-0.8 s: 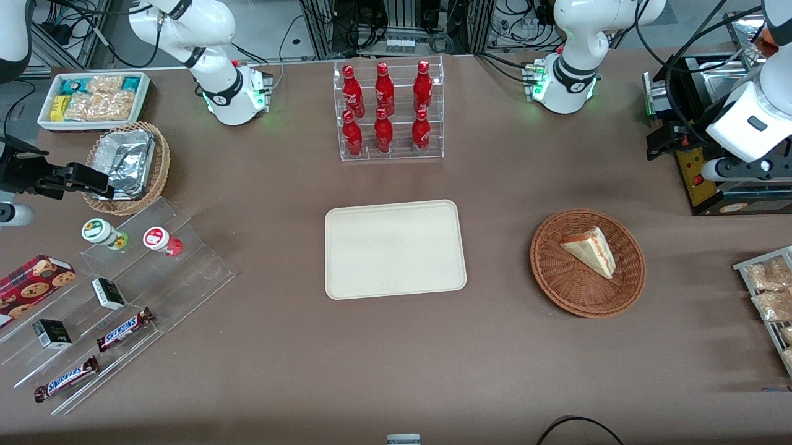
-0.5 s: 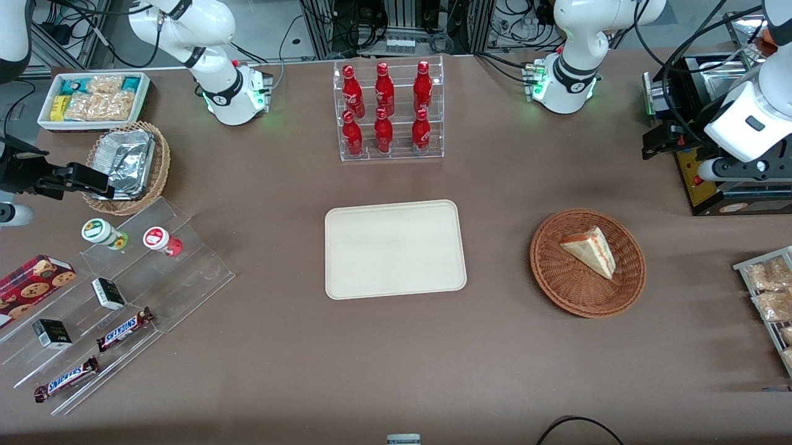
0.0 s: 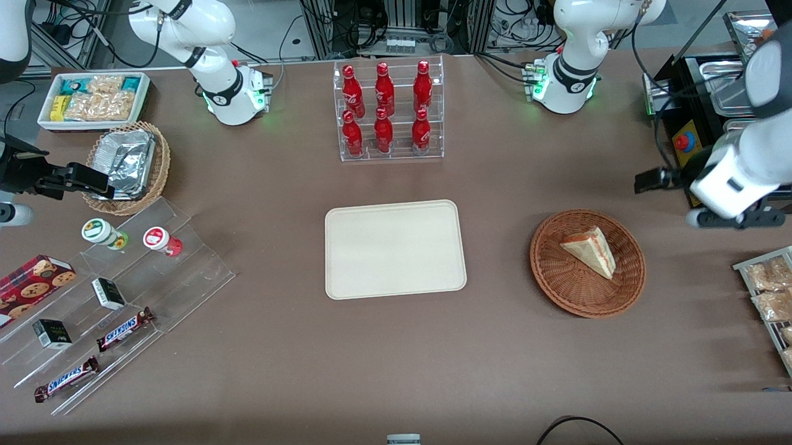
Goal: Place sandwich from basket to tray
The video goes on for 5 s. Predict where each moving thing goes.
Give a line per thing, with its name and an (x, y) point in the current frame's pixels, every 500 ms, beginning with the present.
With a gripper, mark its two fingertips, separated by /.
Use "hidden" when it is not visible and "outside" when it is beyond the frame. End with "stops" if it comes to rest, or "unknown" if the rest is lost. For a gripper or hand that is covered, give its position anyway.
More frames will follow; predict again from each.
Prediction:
triangular sandwich: (590, 251) (590, 251) (590, 251) (590, 251) (590, 251) (590, 251) (590, 251) (576, 254) (557, 257) (537, 261) (476, 264)
gripper: (638, 188)/(684, 187) (626, 226)/(667, 224) (613, 243)/(649, 234) (608, 258)/(631, 234) (595, 258)/(612, 230) (589, 258)/(606, 230) (582, 255)/(598, 228) (585, 247)/(592, 236) (589, 246)/(593, 242) (536, 248)/(542, 246) (474, 251)/(480, 250)

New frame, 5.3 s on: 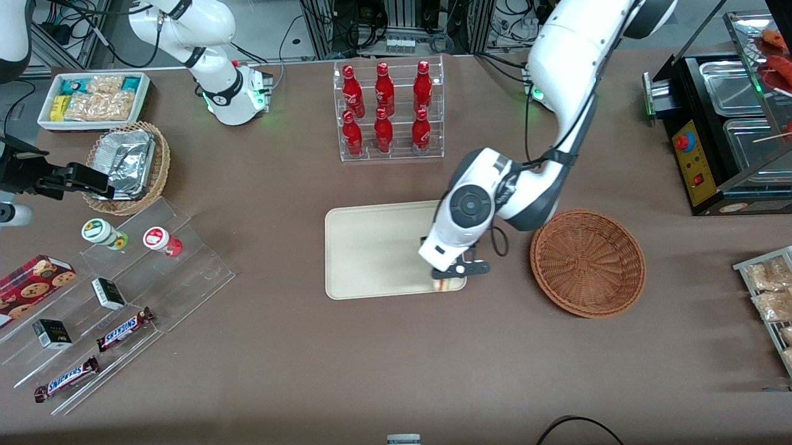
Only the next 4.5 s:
triangular sandwich: (441, 266) (415, 258) (405, 254) (400, 248) (400, 247) hidden (400, 247) stops
gripper: (443, 248)/(449, 247) (413, 242)/(419, 241) (404, 238)/(409, 237) (398, 234)/(405, 232) (385, 237)/(413, 231) (391, 241)/(426, 233) (462, 247)/(502, 244) (571, 240)/(613, 239) (619, 221)/(664, 220) (647, 190)/(695, 186)

